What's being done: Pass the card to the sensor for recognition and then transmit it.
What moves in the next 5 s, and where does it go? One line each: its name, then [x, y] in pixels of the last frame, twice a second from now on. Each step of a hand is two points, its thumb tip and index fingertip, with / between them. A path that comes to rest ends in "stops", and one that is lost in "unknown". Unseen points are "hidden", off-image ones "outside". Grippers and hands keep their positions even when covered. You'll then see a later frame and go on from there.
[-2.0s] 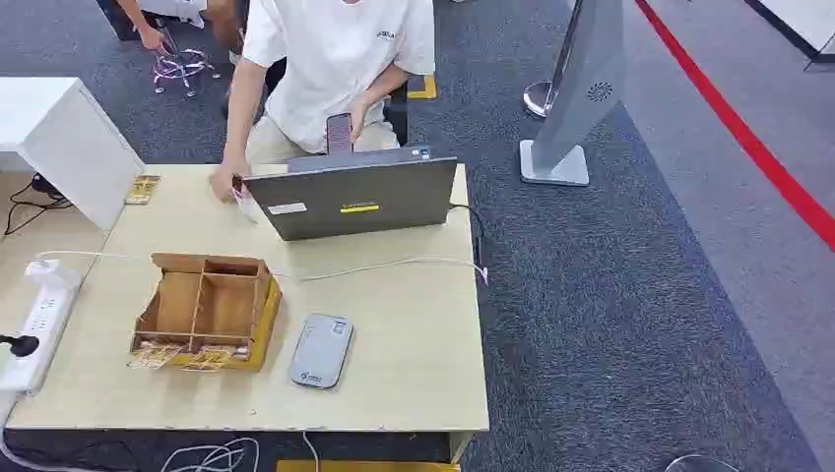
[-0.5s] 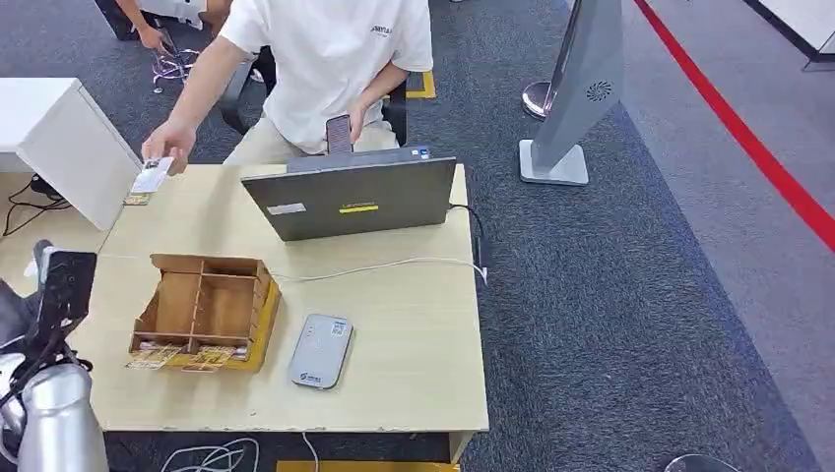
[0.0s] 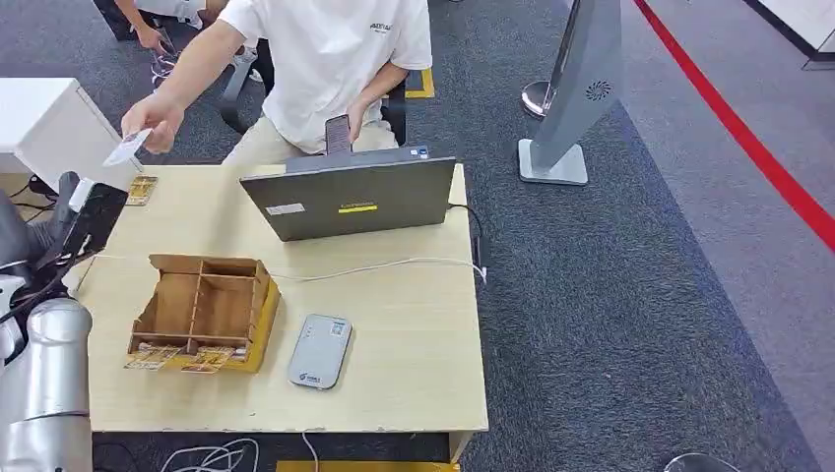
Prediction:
white card: [128, 147] [84, 99] [58, 120] [63, 166] [57, 165] [57, 158] hidden hidden [218, 256] [292, 292] [313, 317]
robot hand: [70, 176]/[3, 196] [59, 141]/[0, 169] [61, 156]/[1, 155] [61, 183]/[2, 143] [51, 180]/[17, 141] [51, 171]/[44, 152] [78, 189]/[71, 170] [142, 232]/[138, 213] [206, 275]/[205, 256] [283, 304]/[284, 287] [305, 326]/[309, 309]
human hand on the left: [147, 132]/[127, 137] [104, 93]/[84, 91] [86, 110]/[67, 108] [90, 151]/[68, 152] [80, 155]/[58, 153] [126, 171]/[109, 168] [197, 201]/[186, 204] [202, 206]/[190, 207] stops

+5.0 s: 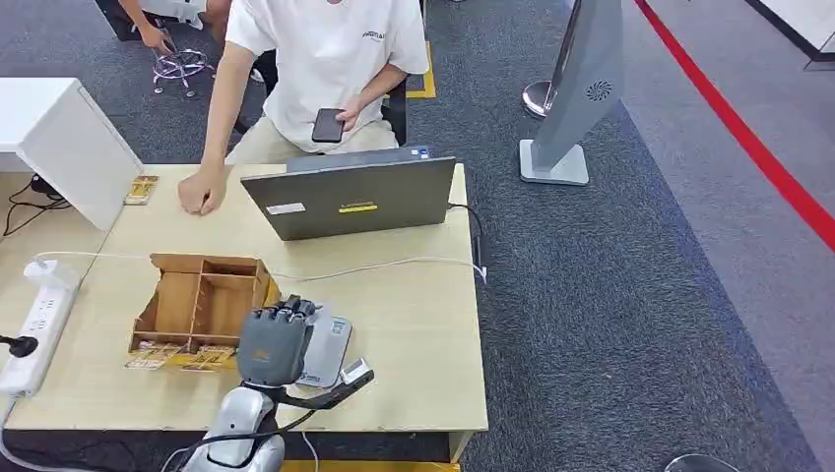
white card: [313, 317] [311, 326] [266, 247] [221, 163] [177, 75] [166, 63] [221, 163] [243, 198] [244, 196] [244, 191] [239, 184]
robot hand: [305, 326]/[309, 309] [303, 332]/[307, 318] [257, 259]/[258, 245] [211, 176]/[210, 158] [165, 87]/[161, 63] [158, 76]/[153, 51] [188, 128]/[178, 51] [239, 266]/[223, 198] [255, 383]/[247, 311] [242, 408]/[245, 334] [211, 391]/[210, 319]
human hand on the left: [206, 211]/[194, 211] [206, 211]/[194, 211] [209, 208]/[195, 209] [201, 188]/[185, 191] [187, 157]/[168, 162] [163, 68]/[162, 51] [216, 163]/[210, 167] [239, 198]/[230, 209] [239, 199]/[230, 208] [240, 195]/[230, 204] [232, 189]/[226, 200]

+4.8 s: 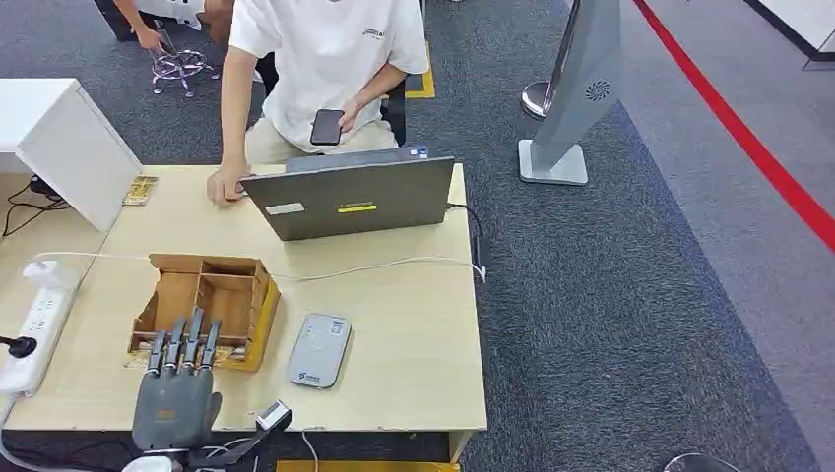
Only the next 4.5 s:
gold patterned card: [207, 359] [207, 359] [207, 359] [210, 356] hidden hidden hidden [210, 303] [178, 250] [146, 198]
robot hand: [218, 394]/[217, 321] [200, 387]/[201, 316] [201, 380]/[199, 308] [203, 370]/[200, 325] [203, 365]/[204, 339] [202, 353]/[203, 333] [199, 340]/[201, 322] [197, 327]/[200, 312] [167, 251]/[164, 219] [138, 174]/[128, 126]
human hand on the left: [240, 193]/[230, 202] [219, 184]/[222, 196] [217, 182]/[221, 193] [219, 185]/[222, 196] [220, 187]/[225, 198] [222, 189]/[227, 199] [225, 190]/[228, 201] [227, 192]/[230, 202] [203, 181]/[192, 188] [178, 170]/[155, 175]

